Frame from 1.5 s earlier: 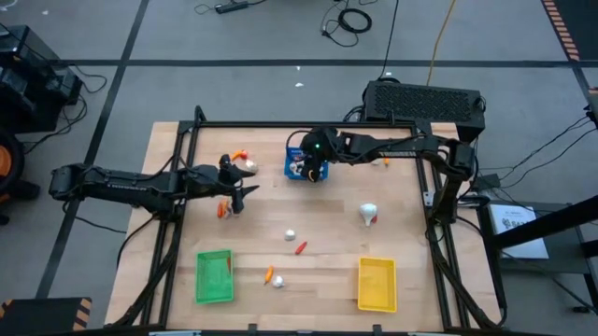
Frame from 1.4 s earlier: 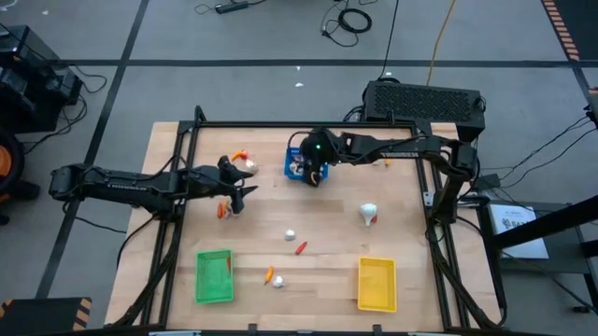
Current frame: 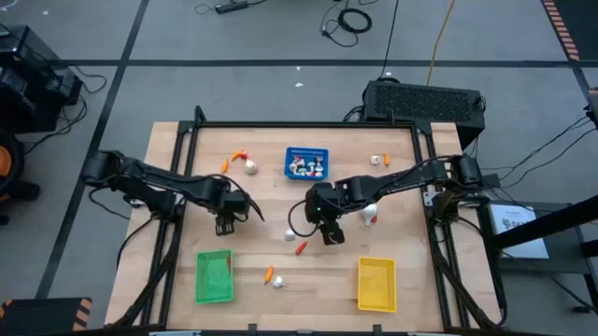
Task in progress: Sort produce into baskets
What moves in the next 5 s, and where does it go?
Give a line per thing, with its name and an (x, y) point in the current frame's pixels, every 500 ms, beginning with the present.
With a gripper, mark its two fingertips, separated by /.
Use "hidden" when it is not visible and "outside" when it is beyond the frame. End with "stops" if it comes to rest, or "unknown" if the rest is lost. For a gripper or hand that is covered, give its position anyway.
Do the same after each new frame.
robot's left gripper: (228, 204)/(229, 216) (227, 206)/(228, 217) (227, 209)/(228, 214) (230, 197)/(230, 201) (280, 170)/(280, 174) (303, 164)/(304, 168) (304, 153)/(305, 156) (300, 153)/(302, 160) (290, 149)/(293, 156) (287, 159)/(289, 167) (288, 185)/(287, 198)
robot's right gripper: (317, 228)/(315, 216) (315, 228)/(313, 216) (314, 228)/(311, 215) (317, 230)/(316, 217) (325, 211)/(327, 199) (334, 197)/(338, 185) (332, 199)/(336, 186) (331, 201)/(335, 189) (327, 201)/(331, 188) (325, 210)/(328, 197) (313, 220)/(316, 207)

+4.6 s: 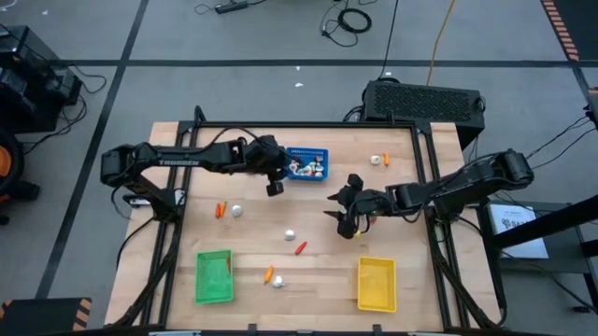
white garlic bulb: (236, 211) (236, 211) hidden hidden hidden hidden hidden hidden hidden hidden (218, 245)
robot's left gripper: (289, 163)/(290, 171) (282, 197)/(280, 211) (276, 239)/(270, 254) (252, 210)/(250, 224) (240, 198)/(240, 211) (239, 199)/(239, 212) (239, 201)/(239, 214) (238, 203)/(237, 216) (238, 206)/(238, 212) (234, 221)/(234, 226) (216, 250)/(217, 256)
robot's right gripper: (324, 212)/(327, 200) (310, 219)/(312, 206) stops

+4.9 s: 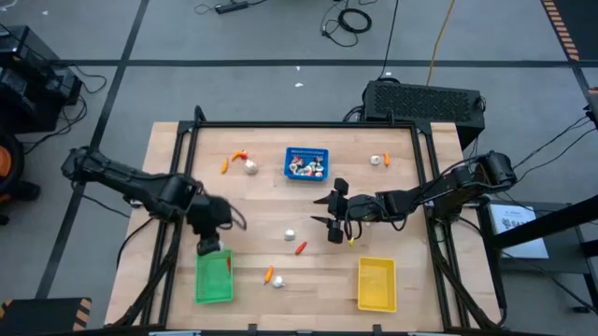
white garlic bulb: (218, 245) hidden hidden (209, 269) hidden hidden hidden hidden hidden hidden hidden
red chili pepper: (229, 264) (229, 264) (224, 270) (227, 269) (226, 269) (226, 280) (225, 276) hidden hidden hidden hidden
green plastic basket: (214, 276) (214, 276) (214, 276) (214, 276) (214, 276) (215, 289) (214, 282) (216, 273) stops
robot's left gripper: (217, 244)/(218, 249) (217, 254)/(218, 262) (216, 252)/(217, 263) (227, 245)/(226, 256) (220, 249)/(218, 262) (223, 256)/(218, 268) (220, 247)/(216, 259) (229, 238)/(224, 249) (232, 241)/(227, 252) (230, 250)/(226, 262) (228, 256)/(223, 268)

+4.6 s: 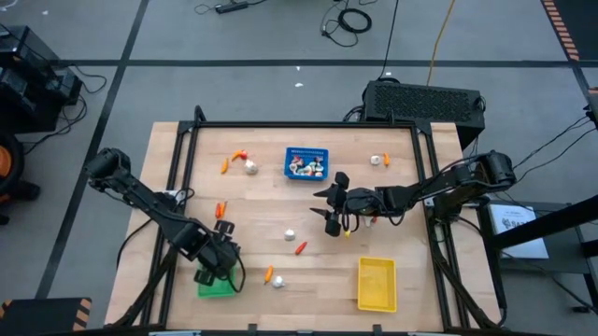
robot's left gripper: (230, 251)/(225, 263) (228, 259)/(222, 271) (227, 258)/(222, 269) (228, 258)/(222, 269) (224, 262)/(223, 264) (214, 265)/(213, 266) (241, 246)/(240, 247) (284, 244)/(283, 246) (285, 241)/(282, 247) (235, 240)/(234, 246) (211, 256)/(210, 263)

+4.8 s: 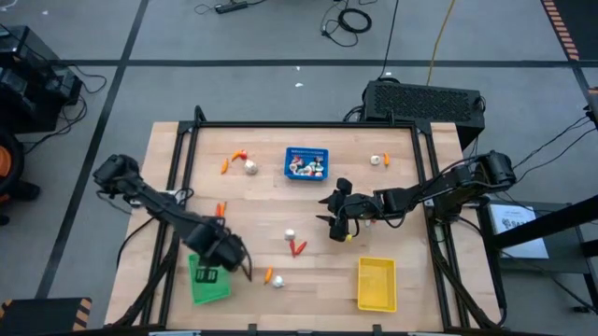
robot's left gripper: (215, 251)/(214, 258) (207, 258)/(206, 265) (216, 260)/(214, 266) (225, 255)/(223, 262) (217, 254)/(214, 260) (275, 246)/(271, 252) (288, 210)/(286, 217) (289, 193)/(288, 199) (287, 198)/(287, 205) (285, 199)/(284, 205) (284, 184)/(284, 190)
robot's right gripper: (316, 215)/(318, 203) (316, 215)/(318, 203) (316, 213)/(318, 200) (316, 213)/(318, 200) (316, 211)/(318, 198) (316, 211)/(318, 198) (323, 209)/(326, 197) (360, 157)/(369, 149) (374, 152)/(384, 147) (373, 161)/(380, 157) (374, 160)/(374, 160)

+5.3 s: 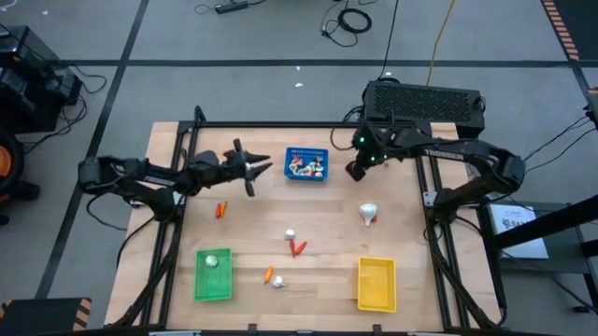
small white garlic bulb: hidden hidden hidden (229, 257) (219, 265) (221, 266) (222, 259) stops
robot's right gripper: (357, 162)/(357, 162) (306, 193)/(306, 193) (258, 232)/(258, 232) (231, 258)/(231, 258) (223, 263)/(223, 263) (224, 265)/(222, 261) (247, 262)/(244, 258) (313, 230)/(313, 225) (356, 225)/(361, 221) (367, 229)/(376, 226) (357, 226)/(366, 223)

